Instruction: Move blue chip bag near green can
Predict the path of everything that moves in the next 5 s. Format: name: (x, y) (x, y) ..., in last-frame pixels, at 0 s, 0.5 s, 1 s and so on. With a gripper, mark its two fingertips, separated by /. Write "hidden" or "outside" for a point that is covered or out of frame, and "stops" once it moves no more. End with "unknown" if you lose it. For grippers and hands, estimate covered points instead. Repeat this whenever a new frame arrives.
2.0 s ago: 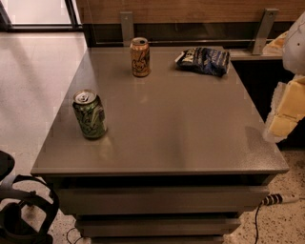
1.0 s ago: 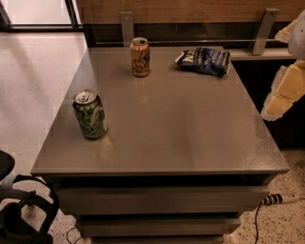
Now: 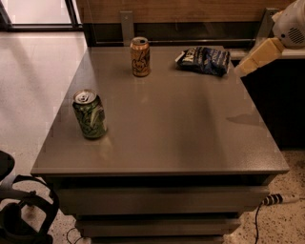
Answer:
robot gripper: (238, 73)/(274, 19) (221, 68)/(257, 24) (214, 67)/(248, 29) (208, 69)/(240, 35) (202, 70)/(231, 41) (198, 72)/(224, 47) (197, 74)/(220, 51) (196, 73)/(211, 54) (197, 71)/(203, 59) (198, 71)/(201, 61) (198, 71)/(200, 62)

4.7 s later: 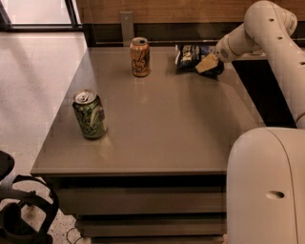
blue chip bag: (199, 60) (199, 60) (199, 60) (199, 60) (199, 60) (199, 60) (199, 60) (199, 60) (199, 60) (202, 54) (206, 48)
robot gripper: (198, 71)/(200, 62) (198, 71)/(200, 62) (198, 71)/(200, 62) (198, 71)/(200, 62) (198, 71)/(200, 62) (198, 71)/(200, 62) (198, 71)/(200, 62) (198, 71)/(200, 62) (198, 71)/(200, 62) (201, 64)/(204, 56) (205, 58)/(207, 49)

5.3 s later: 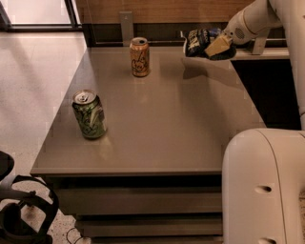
blue chip bag: (208, 45) (214, 41) (219, 38) (221, 34) (217, 30) (218, 33) (221, 37) (220, 47) (215, 58) (206, 68) (198, 79)
robot gripper: (207, 53)/(210, 45) (213, 51)/(214, 42) (218, 48)/(219, 40) (220, 45)/(221, 36) (216, 41)/(217, 33) (216, 44)/(218, 35) (219, 49)/(220, 40) (219, 58)/(220, 49) (214, 69)/(215, 59) (207, 80)/(208, 70) (200, 91)/(201, 80)

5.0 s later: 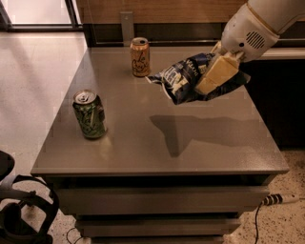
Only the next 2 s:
blue chip bag: (198, 79) (185, 84) (173, 95) (169, 99) (165, 104)
robot gripper: (200, 91)/(201, 80) (187, 96)/(188, 85) (175, 105)/(176, 94) (172, 110)/(173, 99) (169, 115)/(170, 103)

